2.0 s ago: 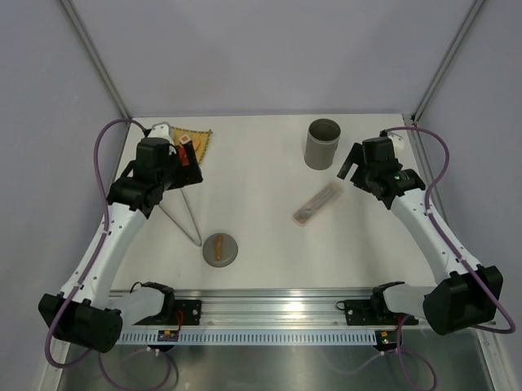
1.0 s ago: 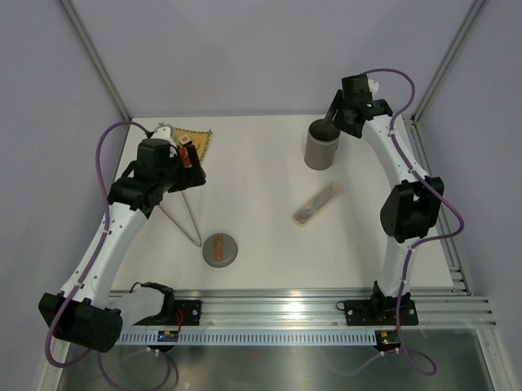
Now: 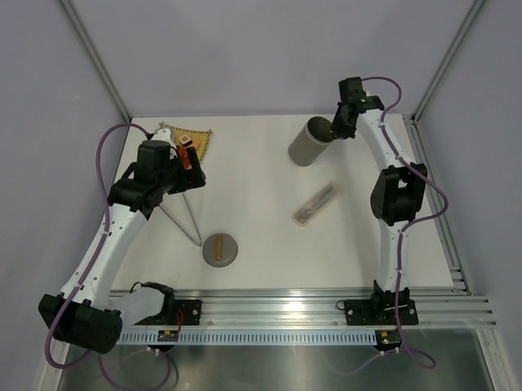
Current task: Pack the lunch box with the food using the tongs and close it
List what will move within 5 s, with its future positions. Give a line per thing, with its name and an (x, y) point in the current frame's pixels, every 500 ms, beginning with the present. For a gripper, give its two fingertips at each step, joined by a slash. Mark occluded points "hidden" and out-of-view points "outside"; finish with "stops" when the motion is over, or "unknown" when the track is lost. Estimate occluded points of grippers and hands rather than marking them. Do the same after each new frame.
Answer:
gray cylindrical lunch box: (311, 141) (290, 154) (280, 161) stops
metal tongs: (178, 211) (178, 211) (178, 211) (178, 211) (178, 211) (178, 211) (175, 210) (168, 198) (170, 178) (172, 161) (176, 159)
robot's left gripper: (175, 182)/(204, 176) (174, 184)/(203, 178) (166, 184)/(194, 174) (162, 193)/(189, 181) (168, 226)/(191, 210) (176, 229)/(196, 216) (179, 221)/(187, 215) (160, 195)/(165, 192) (167, 174)/(178, 171) (171, 167)/(184, 164) (180, 169)/(193, 169)
robot's right gripper: (335, 137)/(335, 137) (305, 146)/(305, 146) (294, 148)/(296, 148) (279, 143)/(304, 144) (288, 125)/(318, 128) (289, 136)/(318, 138) (289, 142)/(318, 144) (290, 144)/(319, 146) (293, 148)/(322, 149) stops

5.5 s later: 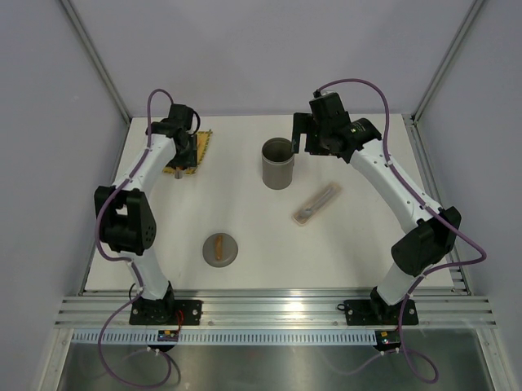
metal tongs: (180, 157) (183, 161) (186, 164) (186, 165) (187, 165) (184, 166) (182, 168) (182, 168) (181, 168) (176, 161) (174, 158)
robot's left gripper: (176, 167)/(189, 168) (177, 172)/(191, 173) (181, 173)/(192, 173) (179, 173)/(192, 174) (178, 174)/(192, 174) (173, 176)/(186, 175) (178, 178)/(189, 177) (176, 179)/(190, 177) (179, 180)/(188, 179) (174, 165)/(181, 164) (172, 164)/(182, 162)
robot's right gripper: (294, 147)/(323, 149) (294, 148)/(323, 150) (294, 149)/(323, 151) (294, 150)/(323, 152) (294, 152)/(323, 153) (295, 154)/(323, 155) (294, 155)/(323, 157) (294, 155)/(323, 157) (294, 155)/(323, 157) (297, 154)/(326, 156) (317, 156)/(344, 162)

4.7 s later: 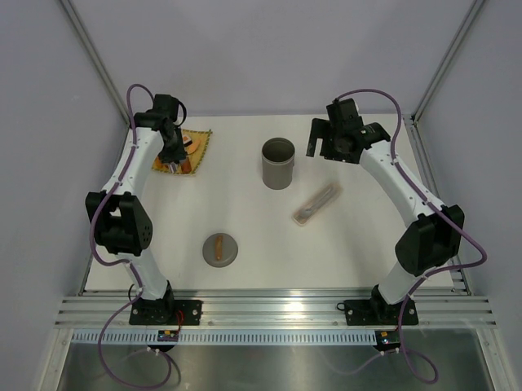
gray cylindrical lunch box: (278, 163) (278, 163) (278, 163) (278, 163) (278, 163) (278, 163) (264, 161) (249, 159) (239, 158) stops
metal tongs: (174, 157) (175, 159) (176, 162) (180, 166) (181, 167) (181, 164) (180, 160) (187, 155) (201, 149) (214, 151) (221, 156)
orange-brown meat piece: (186, 165) (186, 165) (186, 165) hidden hidden hidden hidden hidden (207, 132) (225, 136) (235, 145)
robot's left gripper: (174, 164)/(180, 163) (171, 169)/(183, 167) (173, 174)/(186, 172) (177, 178)/(190, 176) (180, 177)/(188, 176) (179, 171)/(187, 170) (178, 165)/(186, 163) (183, 162)/(191, 160) (196, 152)/(205, 151) (214, 156)/(222, 156) (217, 160)/(225, 160)
robot's right gripper: (310, 153)/(338, 158) (315, 157)/(343, 163) (315, 157)/(342, 163) (313, 157)/(340, 163) (313, 157)/(340, 163) (316, 161)/(342, 168) (295, 164)/(318, 170) (257, 154)/(279, 161) (265, 161)/(289, 166) (275, 167)/(300, 171) (278, 169)/(303, 172)

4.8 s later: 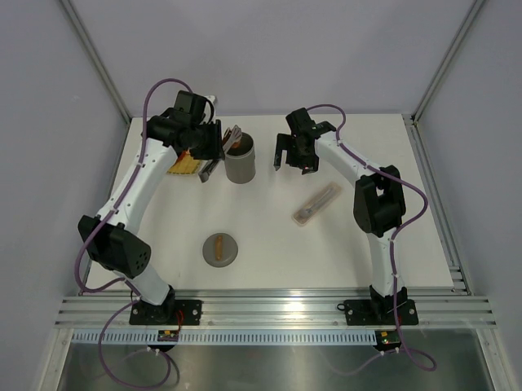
metal tongs: (220, 154) (221, 156) (216, 148) (207, 142) (185, 151) (173, 156) (172, 153) (172, 153) (175, 160) (176, 162) (172, 158)
robot's left gripper: (216, 157)/(224, 157) (217, 160)/(228, 159) (220, 156)/(225, 156) (200, 144)/(205, 144) (176, 164)/(187, 162) (169, 166)/(182, 163) (167, 162)/(181, 159) (164, 158)/(179, 156) (166, 164)/(181, 161) (176, 172)/(188, 169) (172, 170)/(186, 167)
robot's right gripper: (278, 169)/(303, 173) (280, 170)/(305, 173) (281, 169)/(306, 173) (283, 169)/(308, 173) (286, 173)/(311, 177) (287, 173)/(312, 177) (298, 186)/(324, 191) (303, 202)/(329, 208) stops

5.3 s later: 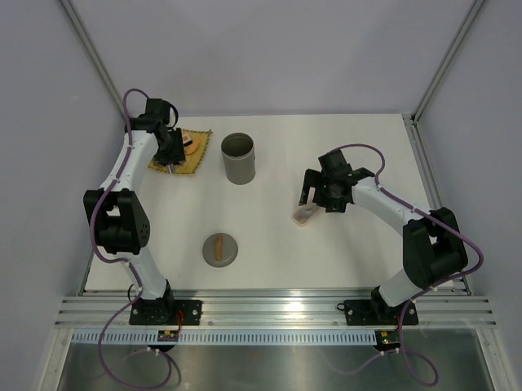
metal tongs: (170, 155) (169, 153) (168, 152) (171, 160) (174, 167) (181, 169) (187, 171) (177, 164) (165, 155) (156, 154) (157, 159)
robot's left gripper: (169, 165)/(182, 163) (162, 160)/(175, 158) (164, 162)/(177, 160) (166, 173)/(180, 171) (164, 175)/(178, 173) (163, 179)/(176, 177) (179, 180)/(191, 177) (168, 170)/(179, 166) (168, 165)/(171, 164) (157, 165)/(160, 164) (163, 175)/(165, 174)

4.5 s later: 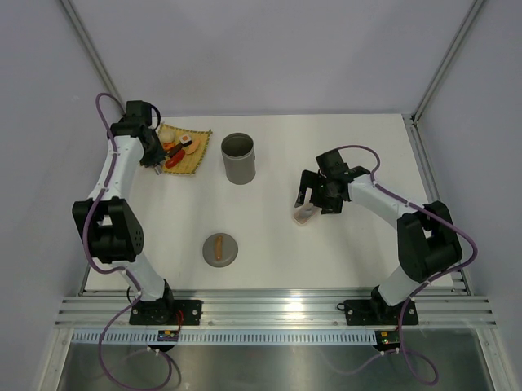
metal tongs: (156, 154) (157, 159) (160, 160) (164, 153) (167, 146) (171, 148) (185, 164) (200, 180) (180, 201) (169, 218) (171, 226)
robot's left gripper: (157, 165)/(160, 164) (163, 175)/(165, 174) (171, 174)/(173, 173) (169, 166)/(172, 164) (168, 151)/(171, 150) (170, 148)/(173, 147) (178, 167)/(181, 167) (200, 184)/(203, 184) (179, 209)/(182, 208) (166, 225)/(170, 223) (165, 237)/(186, 222)

